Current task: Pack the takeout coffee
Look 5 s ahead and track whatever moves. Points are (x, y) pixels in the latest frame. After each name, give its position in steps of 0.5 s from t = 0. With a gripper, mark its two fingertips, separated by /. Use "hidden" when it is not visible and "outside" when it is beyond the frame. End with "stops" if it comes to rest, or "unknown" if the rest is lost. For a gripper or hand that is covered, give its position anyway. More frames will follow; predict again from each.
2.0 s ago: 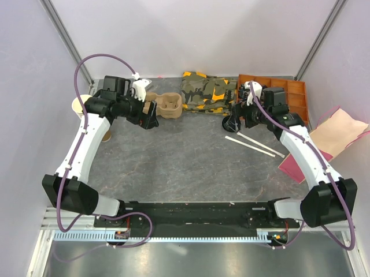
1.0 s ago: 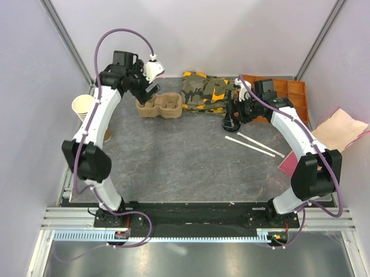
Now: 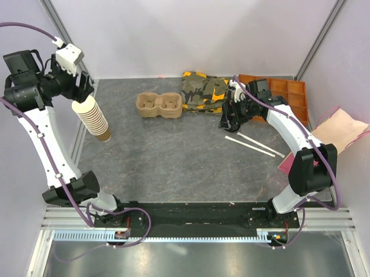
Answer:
brown paper cup: (86, 110) (86, 110) (86, 110) (86, 110) (86, 110) (82, 103) (76, 92) hidden hidden (196, 161) (196, 161)
robot's left gripper: (77, 78)/(94, 88) (86, 98)/(93, 101) (87, 105)/(94, 107) (90, 107)/(94, 108) (91, 108)/(94, 109) (91, 108)/(91, 108) (81, 97)/(81, 97) (94, 80)/(94, 80) (185, 151)/(185, 151) (200, 168)/(200, 168) (200, 169)/(200, 169)
robot's right gripper: (220, 126)/(233, 121) (220, 127)/(233, 121) (220, 127)/(233, 121) (220, 127)/(233, 122) (220, 127)/(233, 122) (220, 127)/(233, 122) (220, 127)/(233, 122) (219, 127)/(232, 122) (225, 127)/(239, 120) (228, 129)/(243, 122) (228, 130)/(243, 122)

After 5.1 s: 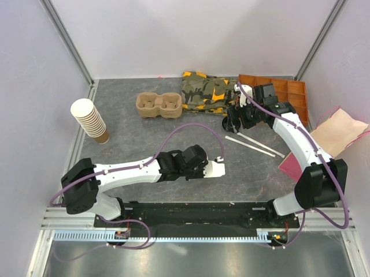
black cup lid: (231, 123) (231, 123) (231, 123) (231, 123) (231, 123) (231, 121) (221, 109) (207, 134) (203, 148) (200, 160) (199, 166)
robot's left gripper: (200, 170)/(200, 170) (198, 163)/(200, 174) (176, 92)/(192, 110) (166, 106)/(180, 121) (168, 113)/(182, 126) (170, 111)/(184, 123) (175, 116)/(185, 133) (184, 135)/(185, 154) (191, 138)/(193, 148) (194, 143)/(192, 164) (196, 154)/(192, 172)
robot's right gripper: (228, 130)/(242, 123) (227, 130)/(242, 123) (226, 129)/(241, 121) (218, 131)/(229, 122) (223, 131)/(228, 127) (228, 129)/(228, 129) (216, 109)/(216, 109) (209, 137)/(209, 137) (207, 147)/(207, 147) (203, 164)/(203, 164) (202, 170)/(202, 170)

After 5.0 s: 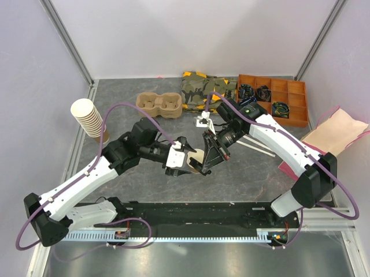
black cup lid: (199, 166) (199, 167) (199, 168) (197, 162) (192, 148) (192, 146) (192, 146) (192, 149) (191, 151) (190, 152) (192, 156)
robot's left gripper: (197, 153)/(192, 172) (198, 157)/(194, 172) (198, 164)/(196, 170) (193, 161)/(192, 166) (189, 144)/(190, 146) (189, 142)/(190, 143) (189, 143)/(190, 143) (189, 147)/(190, 147) (189, 148)/(189, 149) (189, 150)/(189, 151) (190, 153)/(190, 153)
robot's right gripper: (202, 170)/(202, 170) (201, 170)/(201, 170) (201, 170)/(200, 168) (204, 145)/(204, 136) (206, 134)/(209, 125) (201, 139)/(203, 133) (199, 139)/(201, 133) (200, 150)/(204, 136) (197, 159)/(197, 149) (196, 162)/(197, 156) (199, 157)/(202, 153)

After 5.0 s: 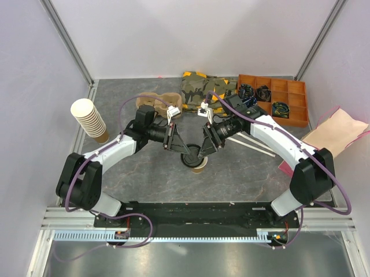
black cup lid: (192, 156) (193, 155) (195, 155) (197, 155) (193, 143) (189, 129) (190, 130) (189, 130) (189, 131) (188, 142) (195, 154)
robot's left gripper: (190, 153)/(190, 153) (191, 152)/(191, 152) (190, 154)/(191, 152) (177, 147)/(181, 146) (173, 146)/(178, 145) (176, 136)/(179, 136) (175, 131)/(178, 129) (179, 132)/(181, 130) (181, 131)/(181, 131) (177, 142)/(177, 142) (188, 152)/(188, 152)
robot's right gripper: (199, 157)/(202, 153) (200, 154)/(202, 151) (201, 155)/(201, 155) (203, 154)/(203, 154) (198, 141)/(198, 141) (196, 130)/(196, 130) (196, 132)/(196, 132) (195, 132)/(195, 132) (195, 132)/(195, 132) (198, 136)/(202, 136) (211, 144)/(223, 142)

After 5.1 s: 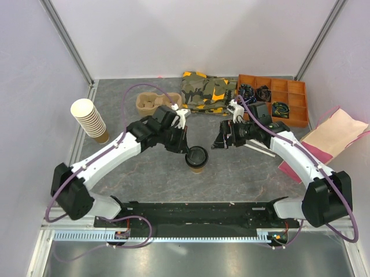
robot's left gripper: (189, 152)/(189, 152) (189, 152)/(189, 152) (190, 154)/(190, 154) (191, 151)/(191, 151) (190, 151)/(190, 151) (190, 151)/(191, 151) (184, 144)/(195, 146) (194, 154)/(195, 154) stops
robot's right gripper: (212, 147)/(224, 144) (212, 150)/(224, 147) (212, 151)/(223, 149) (211, 152)/(222, 150) (211, 152)/(222, 150) (210, 152)/(221, 150) (210, 152)/(221, 150) (206, 149)/(207, 149) (201, 155)/(202, 155) stops

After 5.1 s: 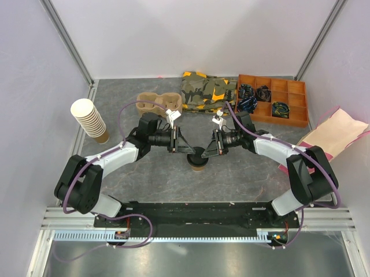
robot's left gripper: (194, 152)/(195, 152) (197, 152)/(197, 152) (195, 159)/(195, 159) (198, 144)/(198, 144) (198, 149)/(198, 149) (198, 140)/(198, 140) (197, 148)/(197, 148) (197, 144)/(197, 144) (199, 160)/(199, 160) (196, 157)/(197, 157) (198, 154)/(198, 154)

